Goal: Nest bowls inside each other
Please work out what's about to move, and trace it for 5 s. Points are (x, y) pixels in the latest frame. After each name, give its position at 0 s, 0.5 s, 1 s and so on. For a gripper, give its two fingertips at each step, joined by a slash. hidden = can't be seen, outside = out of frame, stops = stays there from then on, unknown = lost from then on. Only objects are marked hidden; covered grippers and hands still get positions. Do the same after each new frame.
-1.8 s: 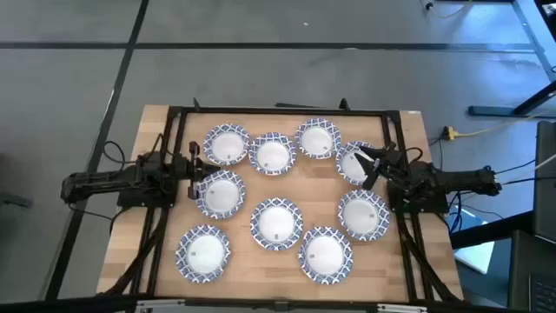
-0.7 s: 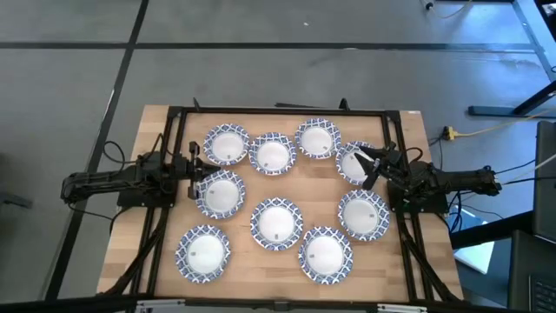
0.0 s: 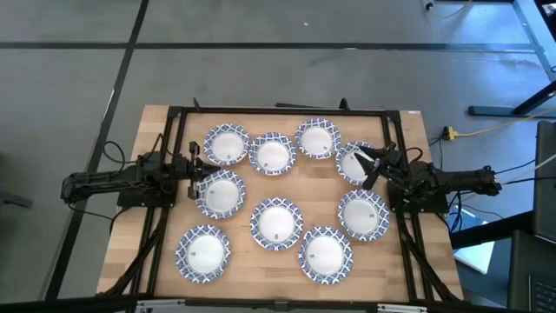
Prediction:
robot's right gripper: (355, 153)/(359, 147) (355, 152)/(360, 146) (357, 150)/(362, 143) (362, 143)/(367, 136) (373, 134)/(379, 128) (373, 133)/(380, 127) (377, 134)/(383, 128) (388, 142)/(394, 137) (377, 149)/(383, 143) (371, 132)/(377, 127) (358, 138)/(362, 133)

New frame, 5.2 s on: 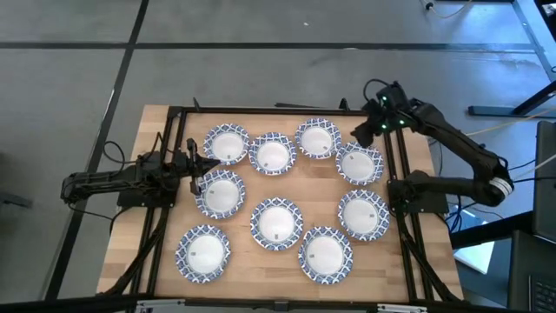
blue patterned paper bowl: (318, 138) (318, 138) (318, 138) (318, 138) (318, 138) (318, 138) (318, 138) (318, 138) (316, 140) (310, 140) (301, 137)
robot's right gripper: (350, 134)/(354, 129) (337, 132)/(342, 127) (336, 132)/(341, 127) (333, 131)/(338, 127) (332, 131)/(339, 126) (334, 130)/(342, 125) (336, 135)/(344, 130) (333, 136)/(341, 131) (327, 141)/(333, 136) (328, 138)/(328, 138) (324, 124)/(324, 124)

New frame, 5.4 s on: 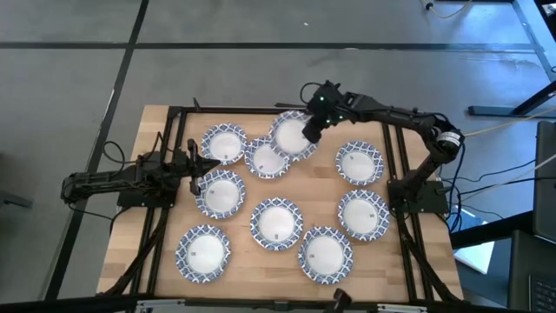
blue patterned paper bowl: (294, 135) (278, 143) (271, 151) (278, 156) (282, 159) stops
blue patterned paper bowl: (268, 156) (268, 156) (268, 156) (276, 160) stops
robot's right gripper: (307, 125)/(307, 125) (290, 133)/(290, 133) (282, 141)/(282, 141) (287, 145)/(287, 145) (293, 149)/(294, 147) (289, 150)/(292, 144) (303, 133)/(307, 125) (335, 132)/(341, 126) (356, 145)/(365, 142) (367, 150)/(376, 146) (371, 153)/(380, 150)

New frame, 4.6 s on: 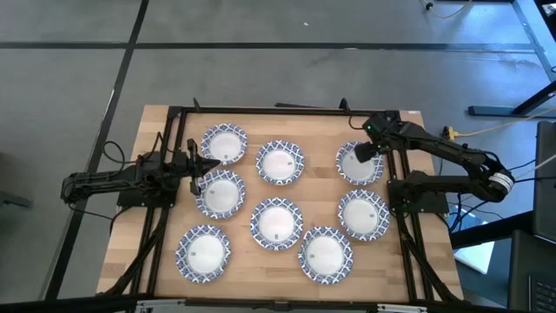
blue patterned paper bowl: (360, 163) (360, 163) (360, 163) (360, 163) (359, 161) (356, 157) (346, 142) (325, 138) (300, 145) (283, 157) (284, 159)
robot's right gripper: (368, 150)/(377, 146) (373, 155)/(382, 151) (373, 161)/(383, 157) (376, 163)/(385, 159) (374, 162)/(380, 160) (373, 160)/(374, 160) (364, 139)/(364, 139) (341, 121)/(341, 121) (311, 136)/(311, 136) (295, 149)/(295, 149) (296, 151)/(296, 151)

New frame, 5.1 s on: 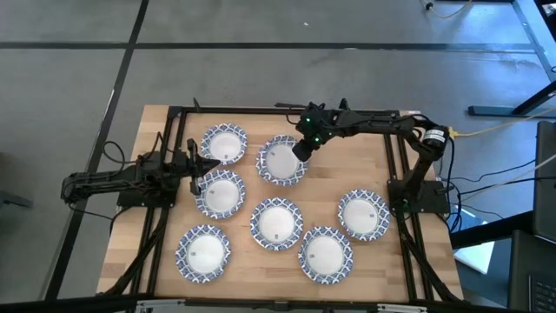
robot's left gripper: (220, 161)/(220, 161) (220, 161)/(220, 161) (220, 161)/(220, 161) (220, 161)/(220, 161) (219, 157)/(219, 157) (218, 153)/(218, 153) (217, 150)/(217, 150) (215, 144)/(217, 149) stops
robot's right gripper: (297, 151)/(297, 151) (303, 153)/(303, 153) (303, 154)/(304, 152) (292, 144)/(294, 140) (293, 123)/(295, 118) (310, 136)/(313, 130) (328, 151)/(330, 146) (328, 152)/(330, 146) (331, 160)/(332, 154) (348, 177)/(350, 172) (360, 191)/(363, 184)

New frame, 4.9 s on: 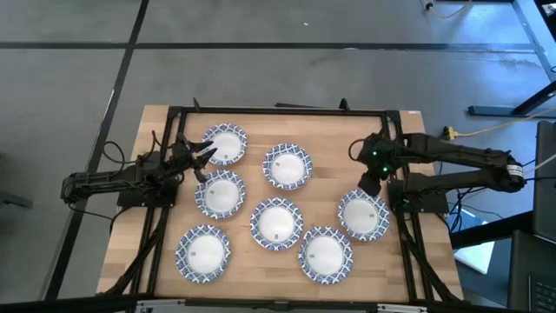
blue patterned paper bowl: (363, 215) (363, 215) (363, 215) (359, 213) (346, 202) (330, 184) (310, 174) (290, 167) stops
robot's right gripper: (359, 187)/(362, 181) (360, 196)/(366, 186) (363, 197)/(370, 190) (364, 195)/(367, 192) (358, 195)/(358, 194) (348, 175)/(348, 175) (323, 150)/(323, 150) (301, 152)/(301, 152) (305, 155)/(306, 154) (303, 158)/(307, 152) (313, 141)/(317, 132)

